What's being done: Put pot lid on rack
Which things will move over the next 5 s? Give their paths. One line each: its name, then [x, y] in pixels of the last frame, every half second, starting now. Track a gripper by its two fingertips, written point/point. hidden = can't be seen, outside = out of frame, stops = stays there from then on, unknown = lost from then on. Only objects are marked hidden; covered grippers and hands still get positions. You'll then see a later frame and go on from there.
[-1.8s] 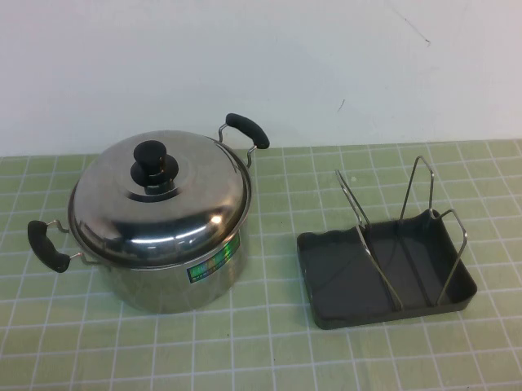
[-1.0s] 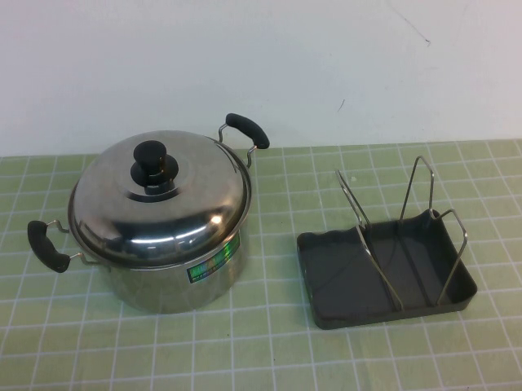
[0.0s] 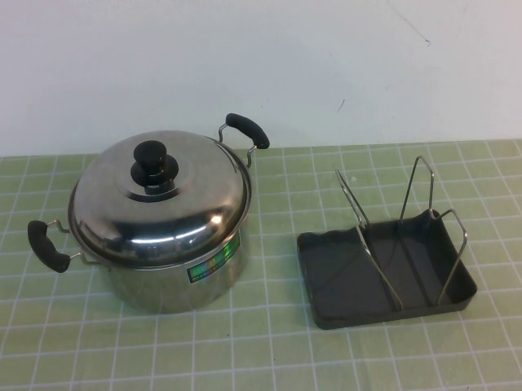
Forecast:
steel pot lid with black knob: [158, 197] [158, 197] [158, 197] [158, 197] [163, 189] [190, 151] [216, 112] [248, 82] [307, 86] [365, 90] [411, 100]
robot's left gripper: outside outside outside [84, 108]/[138, 123] [142, 114]/[190, 132] [153, 143]/[177, 150] [134, 45]/[162, 53] outside outside outside outside/[363, 12]
robot's right gripper: outside outside outside outside outside outside outside outside outside [465, 130]/[449, 128] [474, 90]/[471, 89]

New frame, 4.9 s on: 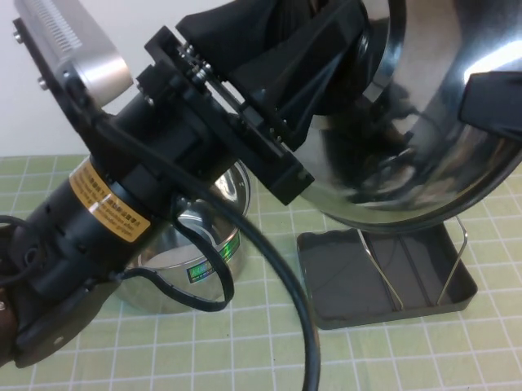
steel pot lid with black knob: [412, 94] [408, 125] [404, 157] [402, 181] [402, 193] [402, 205] stops
robot's left gripper: outside [279, 33]/[352, 64] [207, 108]/[209, 109] [193, 136]/[194, 136] [184, 154]/[184, 154] [146, 166]/[147, 166] outside outside outside outside outside
robot's right gripper: [477, 90]/[473, 88] [474, 57]/[475, 57] [411, 153]/[413, 152] [394, 226]/[396, 224] [388, 241]/[404, 222] [446, 141]/[471, 111] outside outside outside stops

